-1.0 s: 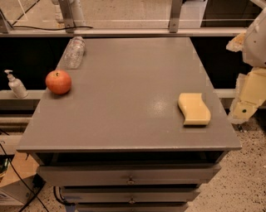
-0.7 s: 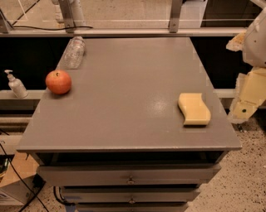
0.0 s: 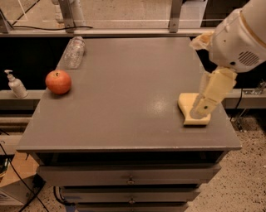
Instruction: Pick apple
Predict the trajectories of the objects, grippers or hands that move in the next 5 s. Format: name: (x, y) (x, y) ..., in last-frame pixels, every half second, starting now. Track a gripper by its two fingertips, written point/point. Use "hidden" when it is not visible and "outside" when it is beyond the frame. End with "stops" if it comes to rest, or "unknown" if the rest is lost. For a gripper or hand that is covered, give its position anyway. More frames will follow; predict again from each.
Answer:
robot gripper with yellow fingers: (196, 116)/(191, 45) (175, 111)/(170, 42) (154, 107)/(149, 39) (129, 102)/(124, 37) (110, 100)/(106, 40) (98, 100)/(95, 43) (90, 101)/(89, 47) (75, 98)/(75, 49) (61, 99)/(62, 55) (54, 99)/(56, 63) (50, 95)/(54, 72)

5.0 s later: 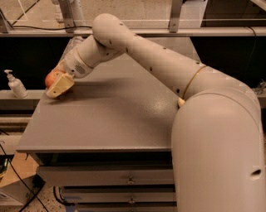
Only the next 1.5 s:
red apple: (58, 82) (64, 77) (75, 54) (84, 36)
robot gripper with yellow fingers: (50, 95)/(54, 72) (55, 87)/(58, 66) (67, 66)/(67, 43) (76, 49)/(75, 23)

